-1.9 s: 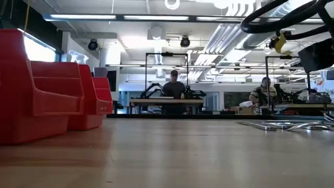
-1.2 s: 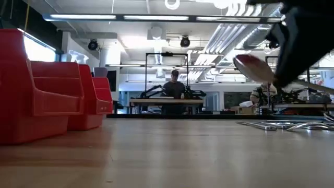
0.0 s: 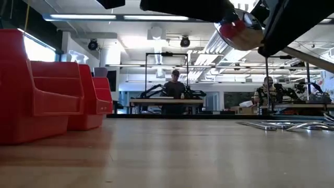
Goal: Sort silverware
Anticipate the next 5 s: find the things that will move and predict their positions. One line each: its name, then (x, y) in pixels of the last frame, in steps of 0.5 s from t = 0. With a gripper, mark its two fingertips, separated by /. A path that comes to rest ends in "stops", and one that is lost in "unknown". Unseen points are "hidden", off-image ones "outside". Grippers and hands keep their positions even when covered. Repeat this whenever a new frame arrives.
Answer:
silver spoon: (269, 43) (268, 42) (267, 43) (267, 45) (264, 48) (244, 54) (157, 71) (96, 72) (34, 72) hidden hidden
left gripper: (230, 19)/(233, 8) (227, 48)/(223, 15) (233, 43)/(230, 16) (238, 34)/(240, 18) (226, 47)/(226, 32) (200, 53)/(201, 42) (131, 60)/(134, 56) outside outside outside outside
right gripper: (263, 56)/(260, 49) (262, 55)/(259, 48) (262, 55)/(259, 48) (261, 55)/(258, 48) (253, 57)/(251, 48) (245, 58)/(243, 50) outside outside outside outside outside

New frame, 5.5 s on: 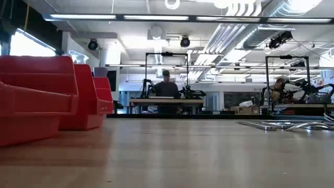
silver spoon: (311, 126) (311, 126) (311, 126) (311, 126) (311, 126) (276, 81) (260, 62) (264, 56) (269, 50) (268, 51) (252, 52)
red plastic bin: (4, 100) (12, 91) (16, 88) stops
left gripper: outside outside outside outside outside outside (187, 18)/(196, 13) (191, 29)/(199, 23) (200, 27)/(207, 19) (224, 24)/(234, 11) (217, 24)/(226, 11)
right gripper: outside outside outside outside (332, 133)/(329, 128) (265, 80)/(263, 73) (233, 56)/(231, 49) (235, 47)/(233, 41) (242, 42)/(239, 36) (244, 43)/(241, 37) (249, 43)/(242, 39)

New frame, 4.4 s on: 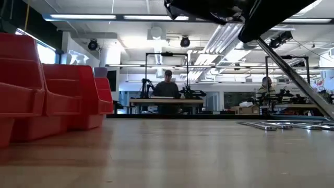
silver spoon: (269, 51) (265, 51) (197, 57) (76, 36) hidden hidden hidden hidden hidden hidden hidden
left gripper: (223, 24)/(234, 11) (225, 22)/(235, 8) (183, 31)/(190, 22) outside outside outside outside outside outside outside outside
right gripper: (244, 42)/(241, 37) (246, 45)/(242, 40) (260, 32)/(244, 38) outside outside outside outside outside outside outside outside

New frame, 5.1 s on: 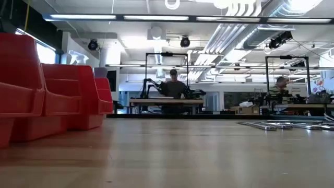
silver fork: hidden (209, 55) (106, 20) hidden hidden hidden hidden hidden hidden hidden hidden
silver fork: (330, 118) (330, 118) (330, 118) (330, 118) (330, 118) (330, 118) (330, 118) (330, 118) (330, 118) (330, 118) (326, 108)
red plastic bin: (37, 95) (37, 95) (37, 95) (37, 95) (44, 94) (47, 94) stops
right gripper: outside (256, 79)/(258, 72) outside outside (31, 86)/(38, 84) outside outside outside outside outside outside

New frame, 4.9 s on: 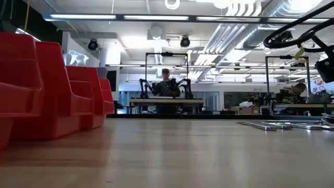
silver fork: (329, 119) (316, 62) (224, 13) hidden hidden hidden hidden hidden hidden hidden hidden

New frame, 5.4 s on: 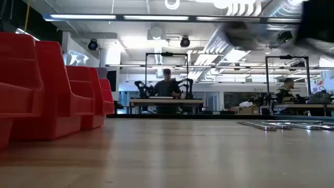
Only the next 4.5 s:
silver fork: (277, 41) (88, 15) hidden hidden hidden hidden hidden hidden hidden hidden
right gripper: (299, 45)/(301, 39) outside (35, 88)/(42, 86) (30, 84)/(40, 81) outside outside (273, 95)/(277, 93) (284, 121)/(289, 118) (277, 111)/(281, 109) (261, 90)/(265, 88)

